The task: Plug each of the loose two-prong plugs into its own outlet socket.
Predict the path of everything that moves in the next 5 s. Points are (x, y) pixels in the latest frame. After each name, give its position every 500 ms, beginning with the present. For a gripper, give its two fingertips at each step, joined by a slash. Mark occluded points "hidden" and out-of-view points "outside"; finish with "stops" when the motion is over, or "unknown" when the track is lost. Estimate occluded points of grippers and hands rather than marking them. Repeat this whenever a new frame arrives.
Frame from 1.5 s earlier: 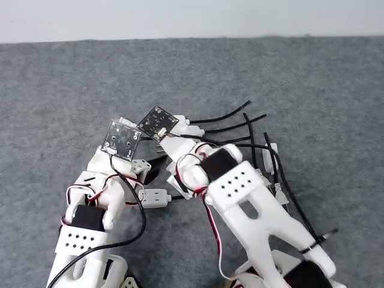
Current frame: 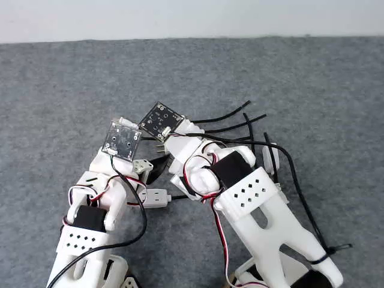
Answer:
white two-prong plug with black cord: hidden hidden hidden hidden hidden hidden (162, 186) (162, 177) (174, 172) (179, 184) (179, 184)
left gripper: (130, 145)/(170, 154) (132, 146)/(172, 156) (133, 146)/(174, 157) (137, 148)/(176, 161) (119, 144)/(160, 152) (81, 136)/(125, 132) (65, 133)/(110, 125) (77, 134)/(121, 129) (98, 136)/(141, 138) (107, 138)/(149, 144) (115, 139)/(157, 148)
right gripper: (183, 172)/(177, 179) (182, 169)/(176, 176) (181, 167)/(175, 174) (184, 164)/(178, 171) (184, 167)/(178, 174) (177, 176)/(172, 184) (167, 183)/(163, 191) (168, 175)/(163, 183) (180, 170)/(174, 177) (185, 182)/(179, 189) (185, 182)/(179, 189)

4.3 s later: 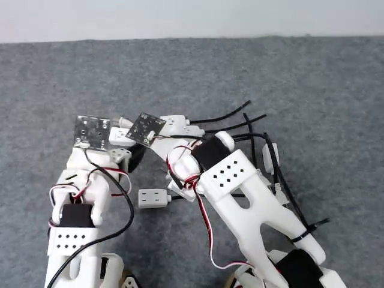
white two-prong plug with black cord: (179, 184) (179, 184) (179, 184) (179, 184) (179, 184) hidden hidden hidden (175, 172) (175, 173) (175, 176)
left gripper: (104, 137)/(146, 142) (112, 138)/(154, 146) (119, 139)/(162, 151) (123, 144)/(166, 156) (123, 151)/(169, 163) (128, 153)/(171, 166) (130, 155)/(172, 167) (125, 153)/(167, 162) (119, 151)/(162, 158) (116, 150)/(159, 155) (113, 150)/(156, 153)
right gripper: (185, 182)/(179, 189) (185, 182)/(179, 189) (185, 182)/(179, 189) (185, 182)/(179, 189) (185, 182)/(179, 189) (183, 175)/(177, 182) (181, 170)/(175, 177) (181, 170)/(175, 178) (181, 171)/(175, 178) (181, 173)/(175, 180) (181, 175)/(175, 182)

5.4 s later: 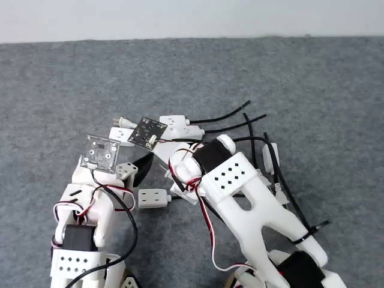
white two-prong plug with black cord: (175, 178) (188, 184) (185, 182) (180, 180) (177, 180) (177, 181) (178, 179) (178, 178) (174, 177) (171, 176) (170, 175)
left gripper: (110, 149)/(154, 152) (114, 151)/(157, 154) (114, 151)/(157, 154) (114, 151)/(157, 154) (114, 151)/(158, 154) (114, 150)/(159, 152) (114, 150)/(159, 153) (115, 151)/(159, 154) (116, 151)/(159, 155) stops
right gripper: (181, 177)/(175, 184) (193, 182)/(187, 188) (191, 181)/(185, 187) (186, 179)/(180, 185) (182, 179)/(176, 185) (182, 179)/(176, 185) (183, 177)/(177, 184) (183, 176)/(177, 183) (180, 175)/(174, 182) (176, 174)/(171, 181) (175, 173)/(170, 181)

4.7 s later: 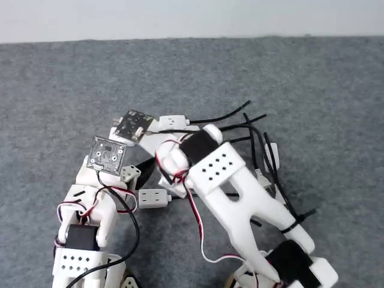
left gripper: (117, 151)/(160, 156) (118, 151)/(161, 157) (119, 151)/(162, 158) (121, 151)/(163, 159) (123, 152)/(165, 161) (126, 153)/(167, 163) (127, 153)/(167, 163) (127, 153)/(167, 163) (121, 152)/(163, 159) (121, 152)/(163, 159) (105, 150)/(149, 152)

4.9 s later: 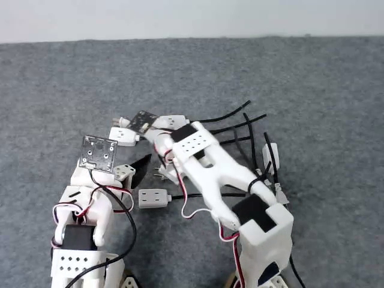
white two-prong plug with black cord: (166, 173) (162, 176) (163, 177) (164, 178) (163, 177) (166, 164) (160, 169) hidden hidden (165, 169) (162, 171)
left gripper: (109, 151)/(152, 154) (92, 148)/(138, 145) (92, 148)/(138, 145) (91, 148)/(137, 143) (91, 148)/(137, 143) (91, 148)/(137, 143) (106, 148)/(149, 149) (108, 141)/(153, 148) (112, 144)/(156, 152) (124, 154)/(162, 163) (110, 151)/(153, 155)
right gripper: (171, 170)/(167, 178) (165, 173)/(161, 181) (166, 174)/(162, 181) (167, 174)/(163, 182) (166, 173)/(162, 181) (170, 160)/(166, 168) (164, 165)/(160, 173) (163, 164)/(158, 172) (164, 164)/(160, 172) (168, 166)/(164, 174) (166, 167)/(162, 175)

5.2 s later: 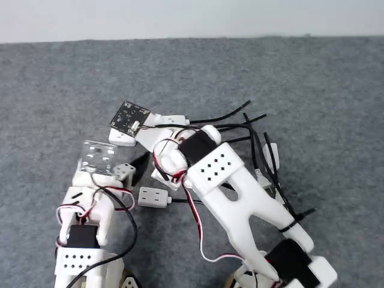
white two-prong plug with black cord: (161, 171) (152, 184) (151, 191) (153, 193) (154, 192) (155, 192) (156, 192) (156, 192) (157, 192) stops
left gripper: (104, 149)/(149, 151) (84, 147)/(124, 146) (64, 139)/(106, 132) stops
right gripper: (165, 167)/(161, 175) (155, 181)/(152, 188) (154, 187)/(151, 196) (156, 188)/(153, 197) (157, 188)/(154, 196) (158, 188)/(155, 196) (159, 188)/(155, 196) (159, 187)/(154, 197) (161, 185)/(150, 196) (169, 174)/(154, 187) (180, 158)/(165, 171)

